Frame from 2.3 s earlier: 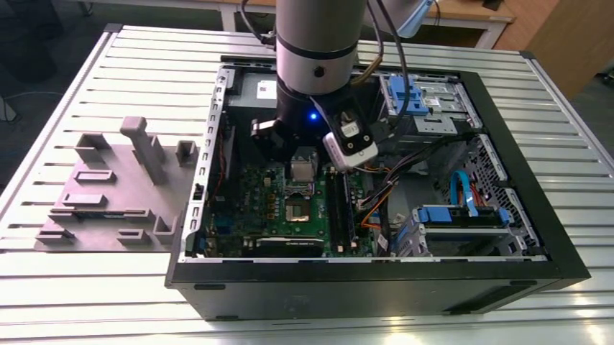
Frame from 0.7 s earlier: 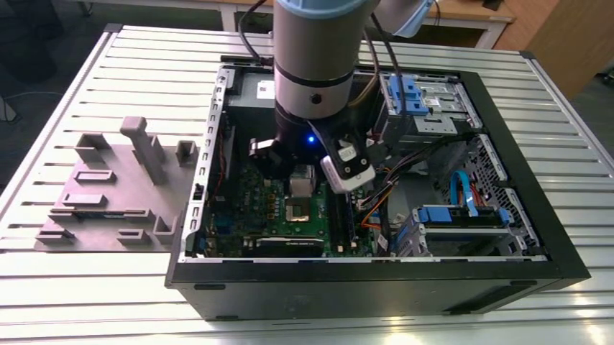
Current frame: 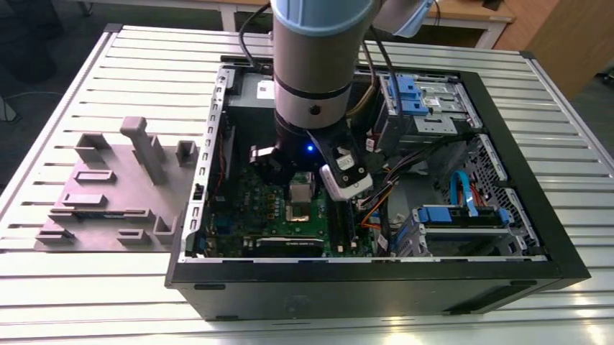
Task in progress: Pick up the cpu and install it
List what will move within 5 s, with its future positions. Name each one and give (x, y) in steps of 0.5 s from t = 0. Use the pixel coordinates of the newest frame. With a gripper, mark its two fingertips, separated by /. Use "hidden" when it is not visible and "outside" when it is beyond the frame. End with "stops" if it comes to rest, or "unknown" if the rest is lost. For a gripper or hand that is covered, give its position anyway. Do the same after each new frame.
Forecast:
square silver CPU: (300, 193) (300, 196) (300, 198) (300, 198) (300, 201) (299, 203) stops
gripper: (317, 198)/(292, 199) (317, 202)/(292, 202) (316, 204)/(292, 205) (316, 204)/(292, 205) (316, 205)/(292, 206) (316, 208)/(292, 209) (316, 209)/(292, 210) stops

